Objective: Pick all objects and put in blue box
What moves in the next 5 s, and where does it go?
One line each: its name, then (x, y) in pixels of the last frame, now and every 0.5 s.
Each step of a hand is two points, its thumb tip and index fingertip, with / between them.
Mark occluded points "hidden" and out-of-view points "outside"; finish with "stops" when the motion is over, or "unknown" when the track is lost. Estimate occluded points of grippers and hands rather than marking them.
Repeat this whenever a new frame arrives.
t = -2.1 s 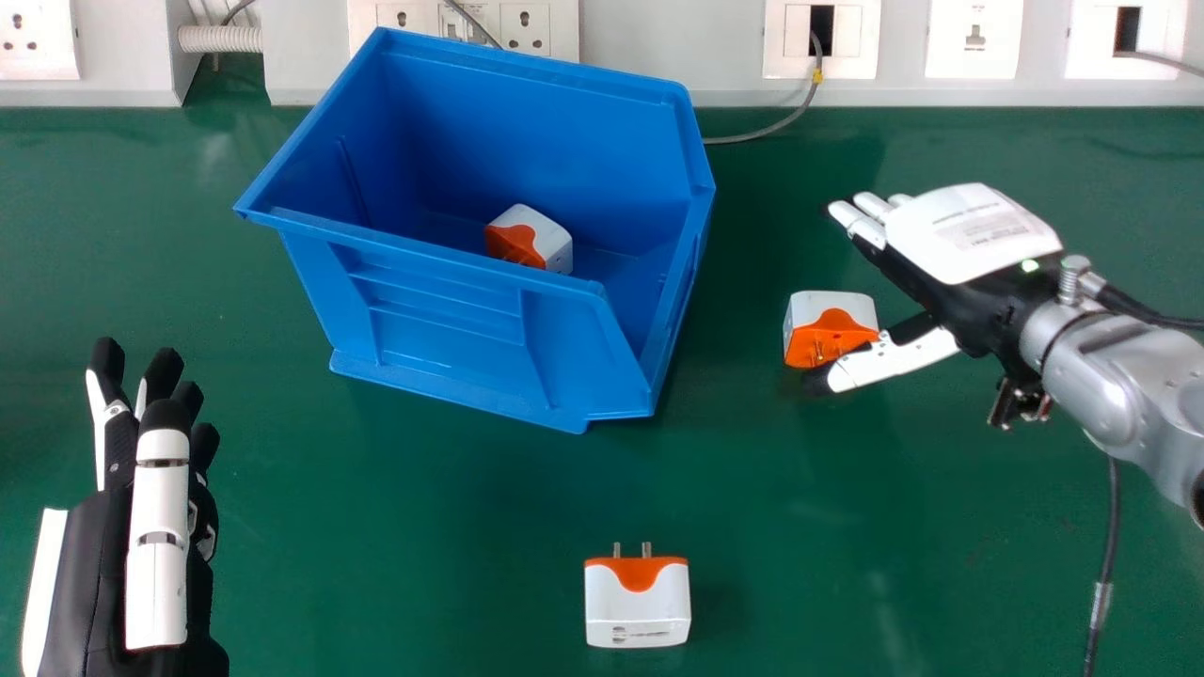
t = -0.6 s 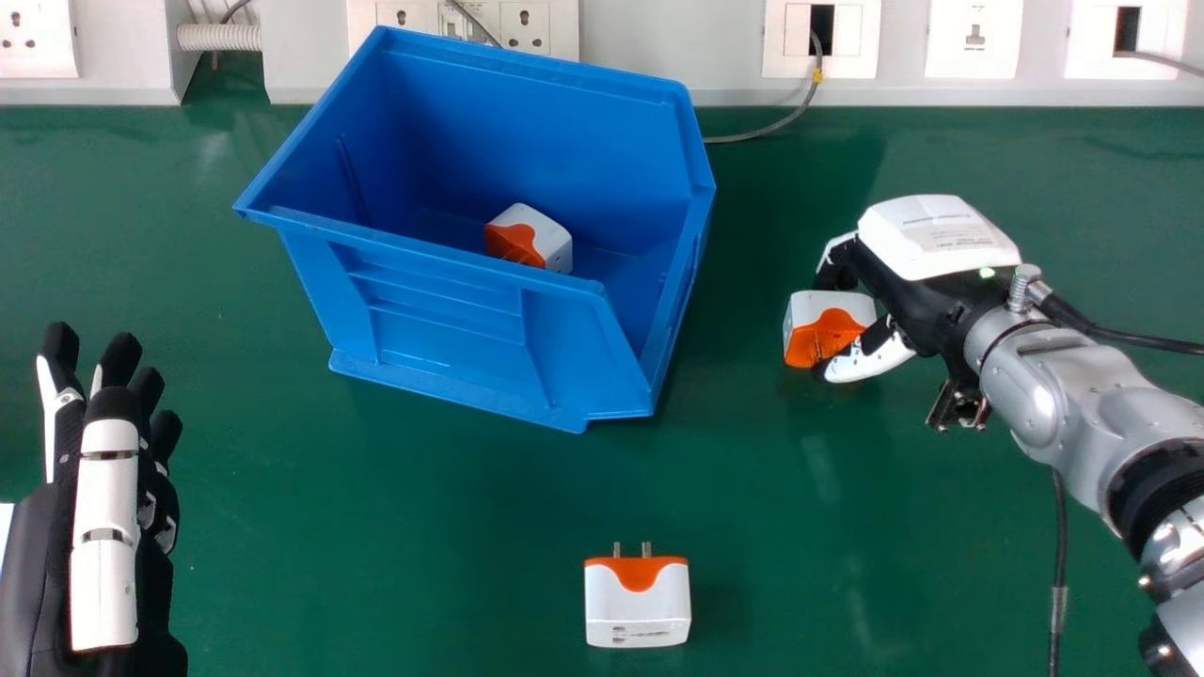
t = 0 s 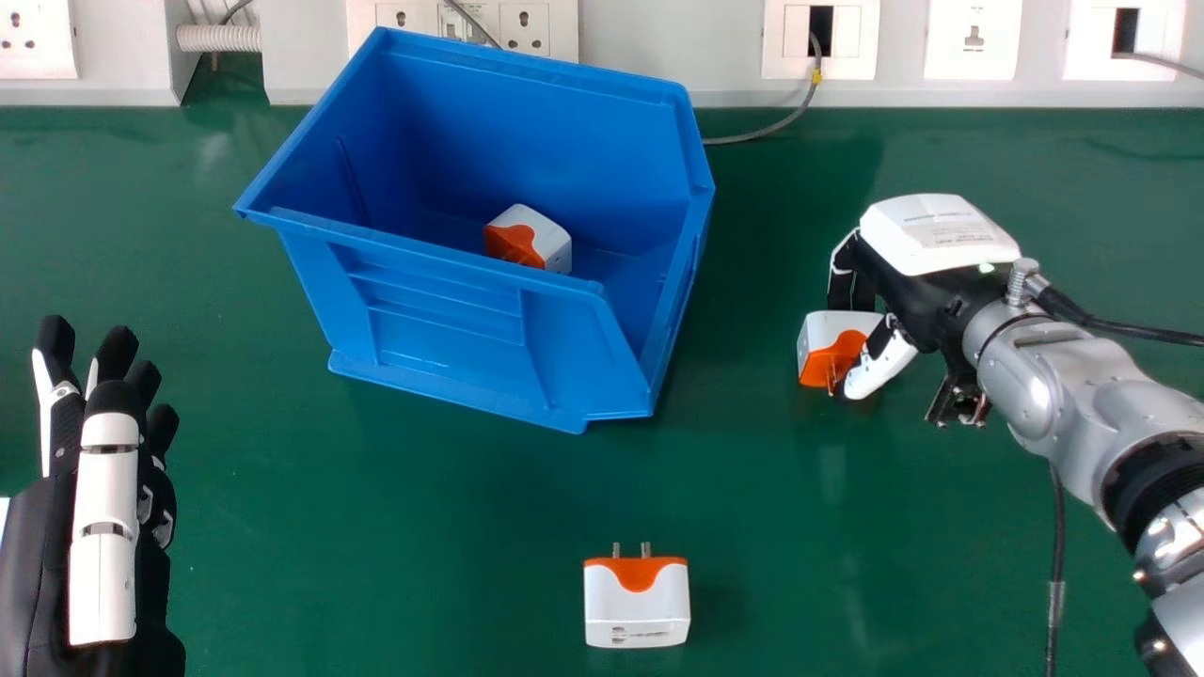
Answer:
white and orange plug adapter: (841, 350) (835, 344) (779, 274) (724, 203) (663, 151) (592, 174) (563, 196) (515, 209) (536, 228) (540, 211) (556, 241)
left robot hand: (115, 389)/(55, 325) (115, 387)/(55, 323) (120, 388)/(61, 324) (125, 389)/(68, 325) (129, 390)/(72, 327) (126, 395)/(68, 335) (128, 402)/(68, 344) (137, 402)/(79, 344) stops
right robot hand: (839, 389)/(837, 305) (830, 385)/(831, 297) (775, 321)/(774, 226) (719, 257)/(716, 155) (661, 209)/(652, 102) (596, 230)/(575, 123) (568, 254)/(544, 149) (532, 259)/(491, 165) (564, 271)/(500, 192) (576, 256)/(506, 177) (578, 264)/(470, 124)

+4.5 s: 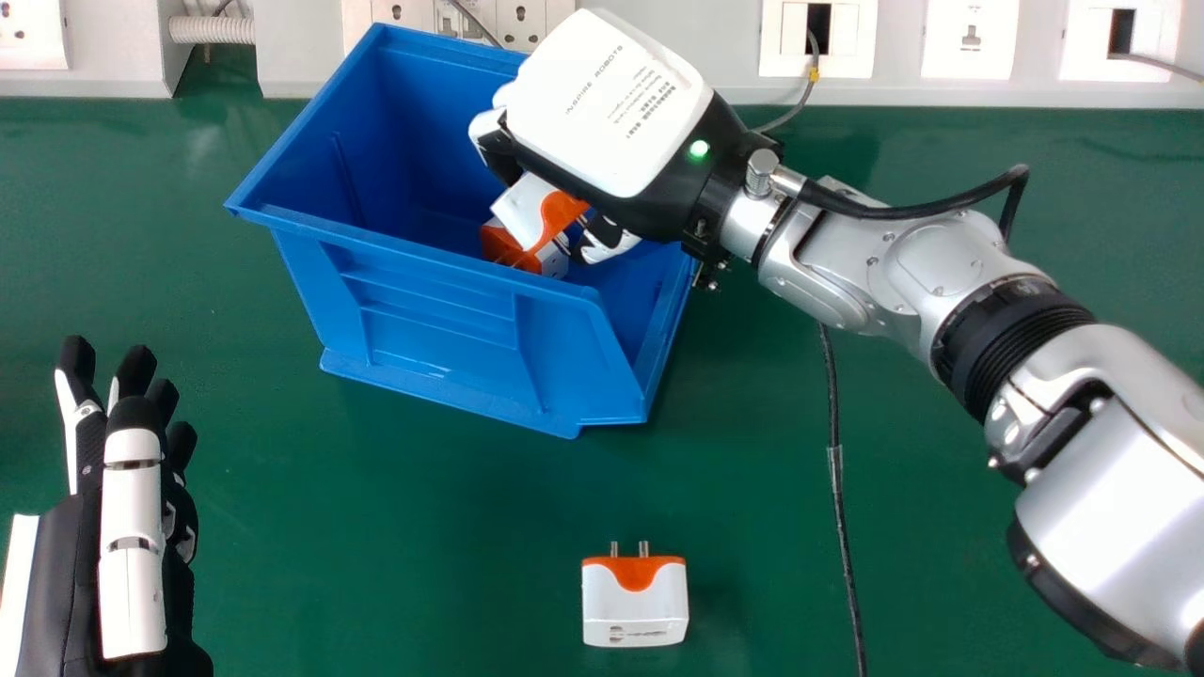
white and orange plug adapter: (540, 211) (556, 241) (571, 272) (578, 284) (574, 287) (572, 290) (572, 291) (572, 293) stops
white and orange plug adapter: (525, 246) (517, 242) (509, 237) (509, 234) (506, 239) (502, 243) (502, 244) stops
left robot hand: (134, 404)/(75, 346) (139, 400)/(78, 341) (145, 396)/(82, 337) (146, 393)/(84, 331) (161, 386)/(100, 325) (180, 389)/(118, 331) (179, 391)/(116, 334) (168, 387)/(105, 329) (156, 384)/(94, 323) (149, 377)/(89, 316) (142, 371)/(85, 309)
right robot hand: (576, 256)/(506, 177) (578, 264)/(470, 124) (580, 273)/(434, 72) (637, 241)/(527, 20) (751, 351)/(730, 103) (768, 546)/(788, 287) (712, 628)/(727, 392) (657, 646)/(660, 438) (602, 664)/(593, 483) (596, 657)/(590, 502) (589, 650)/(588, 521)

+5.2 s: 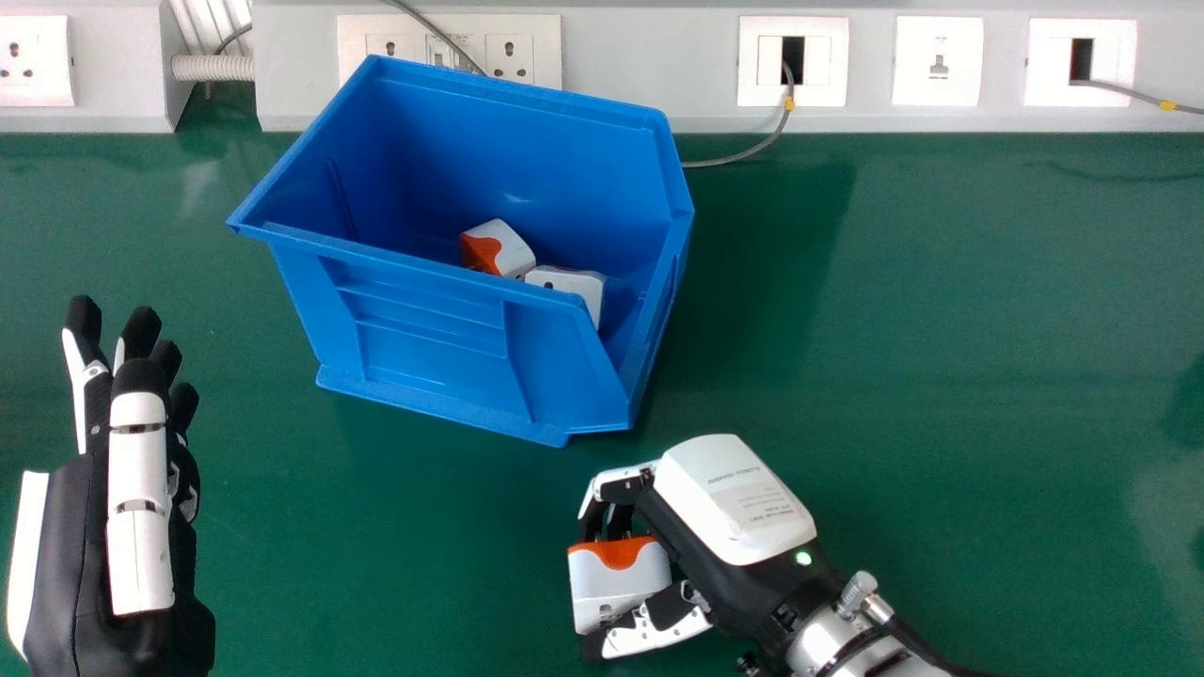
white and orange plug adapter: (621, 583) (733, 542) (845, 449) (857, 297) (732, 211) (633, 189) (594, 185) (584, 231) (576, 290) stops
left robot hand: (139, 369)/(83, 307) (136, 365)/(79, 303) (143, 360)/(85, 298) (158, 357)/(99, 295) (160, 363)/(101, 301) (162, 372)/(100, 312) (156, 386)/(98, 329) (159, 393)/(101, 338) (167, 390)/(106, 333) (175, 376)/(113, 318) (186, 370)/(122, 313)
right robot hand: (587, 647)/(587, 528) (689, 608)/(700, 488) (790, 514)/(817, 395) (799, 361)/(831, 238) (688, 284)/(701, 151) (601, 265)/(601, 133) (567, 257)/(562, 130) (536, 254)/(540, 102) (498, 248)/(515, 50) (508, 225)/(538, 3) (627, 218)/(712, 26)

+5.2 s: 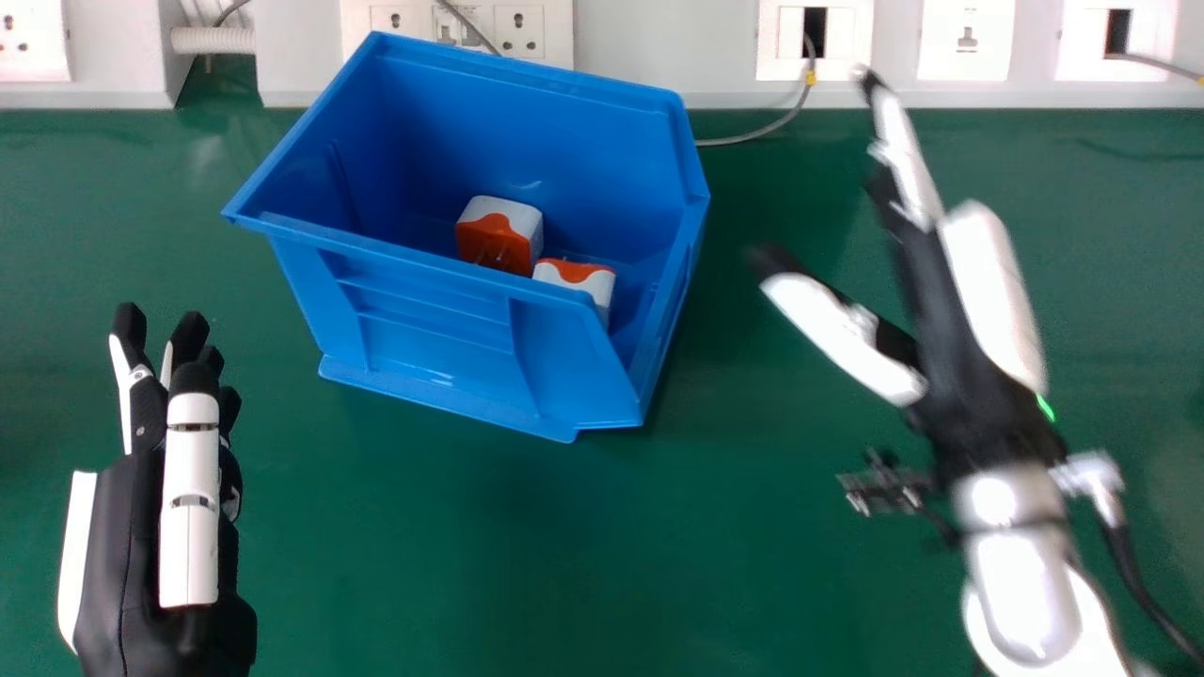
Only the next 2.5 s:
left robot hand: (194, 370)/(130, 314) (188, 355)/(120, 295) (188, 354)/(120, 295) (192, 368)/(120, 307) (197, 382)/(120, 319) (201, 397)/(120, 331)
right robot hand: (756, 258)/(865, 77) (924, 380)/(982, 286) (931, 385)/(986, 299) (935, 375)/(991, 290) (939, 365)/(996, 280) (942, 355)/(1001, 271)

